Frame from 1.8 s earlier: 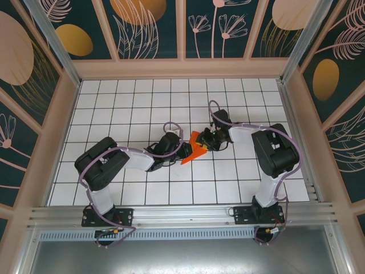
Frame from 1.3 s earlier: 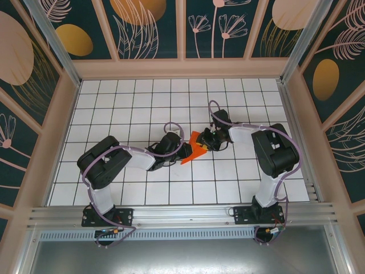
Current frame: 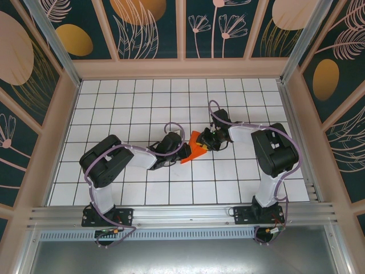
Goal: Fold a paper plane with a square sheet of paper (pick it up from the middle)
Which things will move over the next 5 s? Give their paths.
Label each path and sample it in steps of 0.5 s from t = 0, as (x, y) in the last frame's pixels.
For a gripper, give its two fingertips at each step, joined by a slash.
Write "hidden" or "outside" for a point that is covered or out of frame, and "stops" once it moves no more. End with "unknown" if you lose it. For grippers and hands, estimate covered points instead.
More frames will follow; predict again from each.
robot's right gripper: (198, 145)/(202, 148) (198, 144)/(202, 146) (201, 135)/(201, 135) (195, 143)/(195, 143) (199, 143)/(199, 143) (205, 134)/(205, 134) (203, 136)/(203, 137) (209, 128)/(210, 128) (196, 145)/(196, 145) stops

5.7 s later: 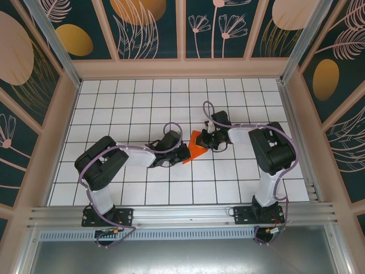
robot's left gripper: (189, 155)/(189, 155) (187, 158)/(187, 157) (184, 162)/(184, 162) (188, 152)/(189, 152) (189, 159)/(189, 159) (183, 163)/(184, 163) (188, 153)/(189, 153) (187, 157)/(187, 157) stops
robot's right gripper: (196, 145)/(196, 145) (196, 145)/(197, 145) (196, 145)/(197, 145) (196, 145)/(196, 145) (196, 145)/(197, 145) (196, 145)/(197, 145) (196, 145)/(196, 145) (196, 144)/(196, 144) (192, 150)/(193, 150) (190, 152)/(190, 152) (200, 141)/(201, 141)

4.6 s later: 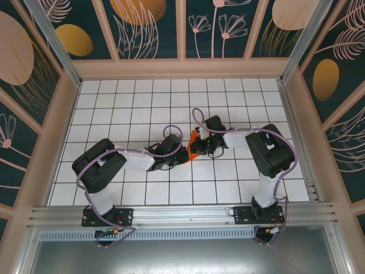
orange folded paper: (197, 144) (197, 144) (198, 145) (198, 145) (197, 145) (196, 145) (195, 138) (194, 128) (187, 120) (183, 121) (174, 122)
robot's left gripper: (187, 157)/(187, 157) (187, 157)/(187, 157) (186, 156)/(191, 155) (168, 133)/(184, 129) (158, 139)/(173, 132) (158, 141)/(173, 135) (159, 141)/(175, 135) (163, 138)/(174, 131) (177, 133)/(182, 125) (180, 128)/(181, 125) (175, 128)/(176, 128)
robot's right gripper: (190, 152)/(190, 152) (205, 135)/(206, 135) (216, 124)/(220, 126) (203, 134)/(210, 140) (201, 135)/(208, 142) (194, 132)/(199, 137) (191, 140)/(193, 142) (193, 127)/(193, 127) (186, 116)/(186, 116) (183, 120)/(183, 120) (189, 118)/(193, 123)

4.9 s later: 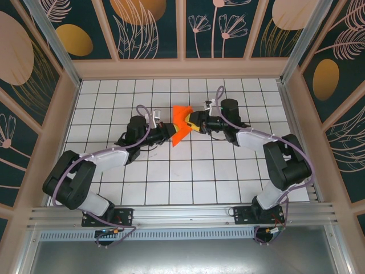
orange folded paper: (181, 123) (153, 121) (153, 131) (154, 132) (155, 133) (163, 136) (176, 140) (175, 139) (176, 139) (178, 139) (179, 141)
robot's left gripper: (178, 129)/(178, 129) (148, 125)/(149, 124) (147, 134)/(157, 135) (133, 126)/(152, 120) (118, 140)/(135, 130) (120, 140)/(138, 130) (132, 140)/(148, 132) (144, 143)/(156, 133) (154, 147)/(166, 137) (163, 149)/(171, 140) (169, 147)/(174, 141)
robot's right gripper: (185, 119)/(188, 124) (197, 117)/(205, 123) (201, 119)/(209, 124) (175, 133)/(178, 135) (150, 136)/(152, 136) (159, 141)/(161, 141) (178, 145)/(182, 144) (179, 143)/(184, 144) (179, 144)/(184, 145) (184, 143)/(188, 145) (184, 144)/(188, 146)

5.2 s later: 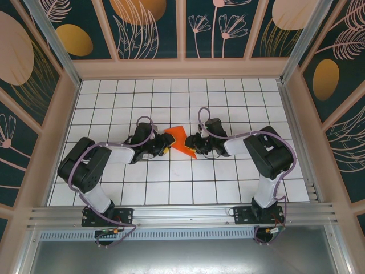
robot's left gripper: (170, 147)/(175, 141) (174, 147)/(177, 143) (176, 144)/(177, 144) (178, 141)/(178, 141) (177, 142)/(178, 141) (177, 141)/(178, 141) (176, 142)/(177, 141) (164, 135)/(169, 129) (161, 144)/(166, 137) (167, 143)/(171, 137) (170, 146)/(174, 141)
robot's right gripper: (184, 144)/(188, 147) (183, 144)/(187, 147) (184, 138)/(191, 141) (182, 142)/(191, 137) (183, 150)/(191, 141) (185, 146)/(190, 140) (186, 144)/(187, 143) (184, 146)/(185, 146) (183, 146)/(183, 146) (179, 148)/(180, 148) (178, 151)/(179, 151)

